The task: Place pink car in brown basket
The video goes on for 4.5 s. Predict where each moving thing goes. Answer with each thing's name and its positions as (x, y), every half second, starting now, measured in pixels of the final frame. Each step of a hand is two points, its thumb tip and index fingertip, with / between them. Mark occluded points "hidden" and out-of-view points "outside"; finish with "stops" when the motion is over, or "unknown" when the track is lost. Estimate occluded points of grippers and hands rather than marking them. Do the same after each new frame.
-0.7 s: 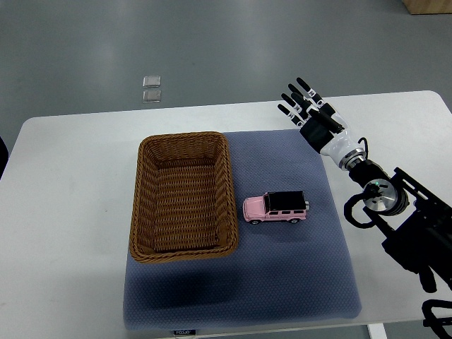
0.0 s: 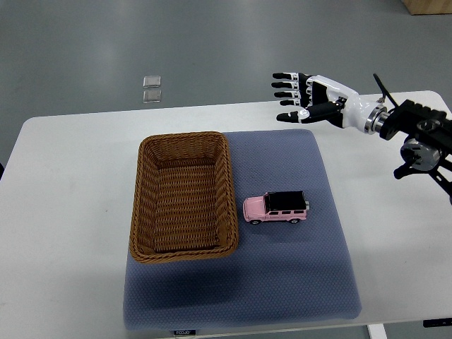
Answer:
pink toy car: (275, 208) (275, 208) (275, 208) (275, 208) (275, 210) (285, 174) (243, 159) (187, 174) (181, 186) (188, 196)
black and white robot hand: (278, 118)/(274, 74) (291, 160)/(275, 122) (305, 202)/(277, 170) (297, 219)/(273, 185) (297, 218)/(270, 198) (308, 182)/(281, 159) (265, 164)/(240, 142) (204, 179)/(182, 157) (196, 154)/(179, 120) (203, 116)/(189, 69)

